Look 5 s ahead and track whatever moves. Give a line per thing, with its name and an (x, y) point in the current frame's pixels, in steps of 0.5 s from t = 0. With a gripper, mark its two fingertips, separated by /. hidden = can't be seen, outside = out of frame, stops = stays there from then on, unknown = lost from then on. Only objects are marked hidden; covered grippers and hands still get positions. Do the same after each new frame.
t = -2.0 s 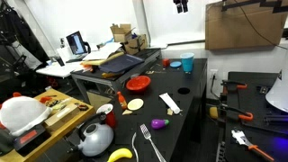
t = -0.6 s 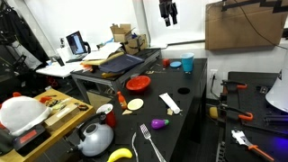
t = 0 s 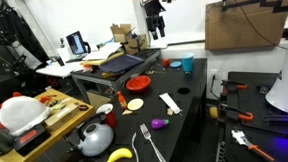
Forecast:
gripper: (162, 37)/(156, 40) (152, 45)/(146, 48) (144, 54)/(138, 58) (136, 61)/(132, 67) (130, 69)/(125, 75) (126, 75)/(122, 81) (122, 81)/(118, 88) (120, 89)/(117, 96) (121, 92)/(119, 98) (121, 94)/(120, 96) (122, 92)/(121, 94)

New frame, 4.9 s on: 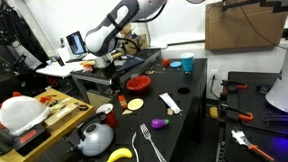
small orange bottle: (122, 100) (127, 86) (135, 67) (142, 64) (149, 61) (156, 59) (160, 62) (165, 63) stops
gripper: (121, 93)/(121, 95) (125, 80)/(125, 81) (134, 60)/(133, 60) (145, 53)/(144, 53) (152, 50)/(151, 51) (156, 55)/(154, 55) (160, 57)/(158, 58) (166, 58)/(164, 59) stops

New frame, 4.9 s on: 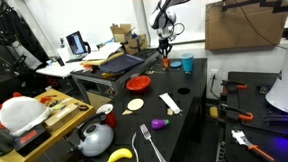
gripper: (167, 58)/(164, 58) (168, 57)/(161, 59) (163, 54)/(154, 56) (153, 53)/(144, 56) (145, 56)/(137, 59) (142, 58)/(135, 61) (138, 62)/(133, 65) (134, 66)/(130, 70) (128, 71)/(125, 75) (123, 76)/(121, 80) (121, 80)/(116, 86)

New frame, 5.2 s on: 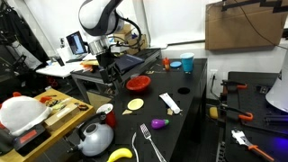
gripper: (120, 83)/(114, 90) (117, 89)/(109, 98) (117, 90)/(107, 99) (114, 91)/(101, 99) (113, 95)/(100, 104) (116, 96)/(104, 105) (118, 96)/(106, 105) (116, 94)/(103, 102) (116, 93)/(104, 102) (120, 96)/(107, 105) (124, 100)/(112, 109)

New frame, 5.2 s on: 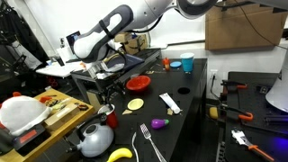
red plastic cup: (109, 116) (109, 116) (109, 115) (110, 114) (110, 111) (112, 104) (118, 95) (124, 85) (134, 74) (144, 69) (153, 68)
gripper: (124, 100)/(113, 109) (123, 99)/(111, 108) (121, 102)/(113, 109) (116, 107)/(115, 107) (113, 105)/(113, 105) (115, 99)/(114, 100) (121, 94)/(121, 94) (128, 80)/(128, 80) (137, 68)/(136, 68) (148, 63)/(148, 63) (157, 64)/(156, 64)

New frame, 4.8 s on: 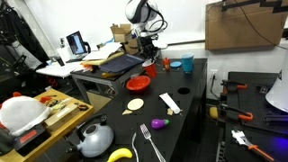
red plastic cup: (150, 68) (158, 68) (163, 68) (163, 70) (162, 72) stops
gripper: (153, 63)/(153, 64) (162, 63)/(161, 64) (167, 63)/(167, 63) (167, 67)/(166, 67) (165, 69)/(163, 69) (165, 65)/(157, 69) (162, 59)/(152, 65) (150, 62)/(141, 67) (147, 70)/(139, 75) (153, 72)/(147, 78) (159, 69)/(153, 75)

